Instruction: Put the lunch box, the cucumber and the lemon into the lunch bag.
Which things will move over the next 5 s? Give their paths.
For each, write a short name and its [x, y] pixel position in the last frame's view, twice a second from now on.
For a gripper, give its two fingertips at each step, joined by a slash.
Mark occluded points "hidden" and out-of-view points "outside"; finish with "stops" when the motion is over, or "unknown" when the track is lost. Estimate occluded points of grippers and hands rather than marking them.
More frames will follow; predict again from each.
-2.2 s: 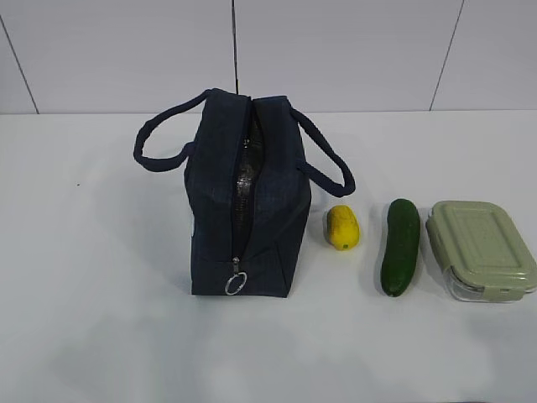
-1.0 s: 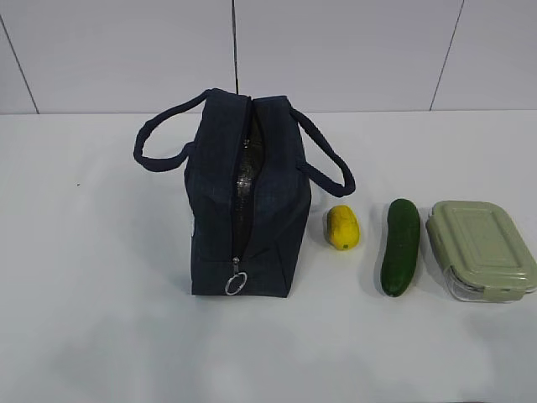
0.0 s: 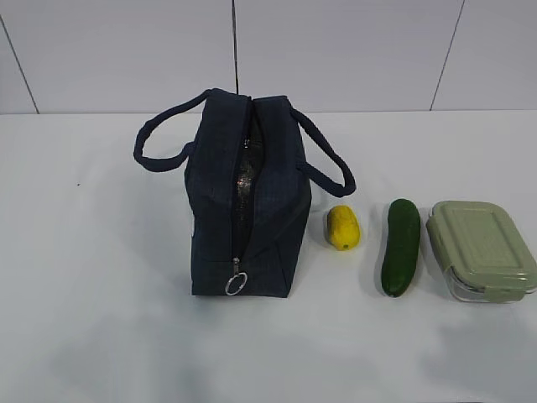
robot's right gripper: outside outside [472, 328]/[482, 327] [422, 252]/[429, 256] [466, 201]/[473, 209] [504, 195]/[511, 203] [526, 174]/outside [519, 208]/outside [530, 206]/outside [521, 210]/outside [506, 223]/[525, 242]

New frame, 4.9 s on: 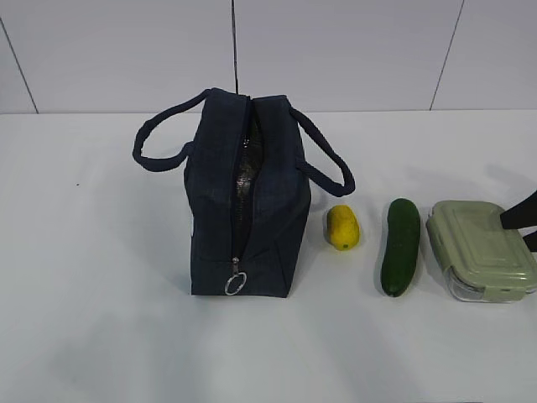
navy lunch bag: [246, 194] [246, 194] [246, 194] [246, 194] [246, 194] [246, 194] [246, 194] [246, 194] [246, 194] [246, 194] [230, 187]
green-lidded lunch box: [482, 250] [482, 250] [481, 250] [478, 250] [471, 250] [461, 250] stops
green cucumber: [401, 248] [401, 248] [401, 248] [400, 248] [395, 247] [386, 247] stops
robot's left gripper: outside outside outside outside outside outside outside outside [59, 164]/[85, 166] [151, 111]/[179, 111] [184, 124]/[209, 123]
robot's right gripper: [509, 221]/[528, 241] [496, 226]/[515, 245] [487, 235]/[506, 254] [482, 237]/[499, 257] [483, 238]/[496, 254] [484, 239]/[495, 253] stops

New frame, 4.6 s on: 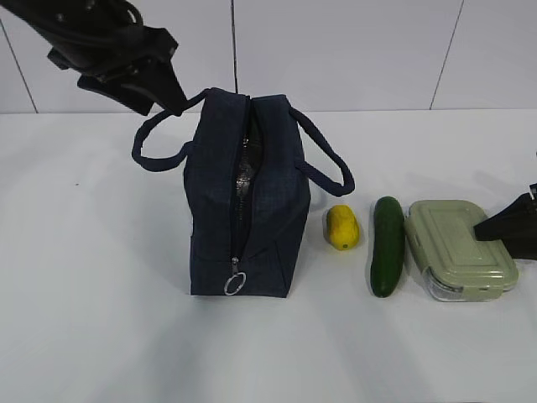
navy lunch bag: [246, 194] [227, 187] [209, 179] [190, 172] [161, 156] [163, 164] [163, 165] [163, 165] [164, 166] [168, 168] [172, 170]
green-lidded lunch box: [461, 250] [461, 250] [461, 250] [461, 250] [460, 247] [458, 243] [459, 231] [449, 214] [415, 180] [371, 138] [317, 124]
robot's left gripper: [156, 110]/[184, 109] [187, 127]/[213, 125] [208, 137]/[218, 136] [167, 118]/[167, 118] [171, 114]/[171, 114] [176, 119]/[176, 119] [176, 119]/[176, 119] [174, 120]/[174, 120] [173, 120]/[173, 120] [187, 124]/[187, 124] [190, 125]/[190, 125]
robot's right gripper: [483, 236]/[493, 250] [483, 236]/[493, 250] [483, 236]/[493, 250] [483, 235]/[493, 250] [483, 235]/[493, 249] [481, 230]/[492, 246] [480, 220]/[490, 237] [482, 199]/[493, 216] [440, 163]/[451, 179] [391, 119]/[401, 136] [333, 103]/[343, 120]

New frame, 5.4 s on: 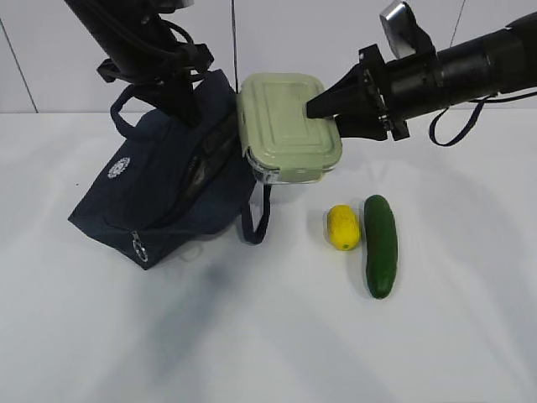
navy lunch bag: [172, 171] [169, 175] [168, 176] [168, 177] [173, 178] [179, 181] [181, 184] stops
green-lidded lunch box: [289, 128] [273, 161] [253, 170] [232, 180] [211, 176] [201, 178] [196, 187] [189, 193] [186, 197] stops
robot's left gripper: [196, 124]/[196, 124] [203, 122]/[203, 122] [209, 122]/[209, 122] [226, 143]/[226, 143] [230, 141]/[230, 141] [232, 135]/[232, 135] [234, 137]/[234, 137] [235, 137]/[235, 137] [234, 138]/[234, 138] [234, 138]/[234, 138] [231, 142]/[231, 142]
robot's right gripper: [310, 109]/[321, 125] [293, 142]/[304, 157] [263, 148]/[274, 163] [246, 156]/[257, 170] [225, 149]/[236, 162] [219, 161]/[231, 171] [219, 181]/[231, 191] [215, 184]/[229, 197] [272, 130]/[286, 145] [351, 125]/[372, 137] [394, 194]/[423, 199]

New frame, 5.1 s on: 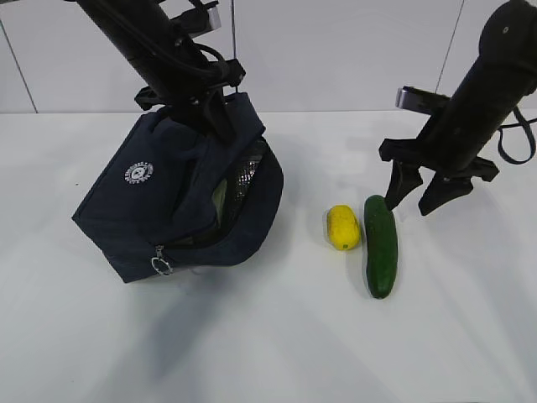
green cucumber: [381, 246] [381, 246] [380, 231] [360, 216] [307, 206] [253, 196] [226, 204] [228, 206] stops
robot's right gripper: [389, 203]/[418, 208] [369, 222]/[397, 227] [369, 230]/[390, 235] [345, 163]/[363, 169] [273, 154]/[285, 166] [234, 151]/[242, 165] [224, 154]/[238, 178] [253, 155]/[269, 177] [311, 169]/[337, 181] [335, 199]/[367, 202] [329, 215]/[361, 218]

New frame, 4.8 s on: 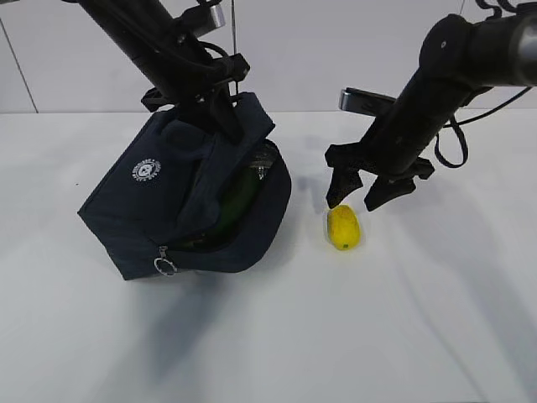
yellow lemon: [343, 228] [345, 228] [335, 212] [278, 159] [235, 166] hidden hidden hidden hidden hidden hidden
robot's right gripper: [331, 201]/[363, 204] [330, 227]/[359, 230] [333, 211]/[352, 213] [266, 152]/[282, 161] [234, 153]/[248, 171] [239, 153]/[253, 171] [303, 150]/[319, 164] [301, 179]/[319, 192] [275, 191]/[292, 204] [273, 191]/[288, 201] [272, 205]/[288, 216]

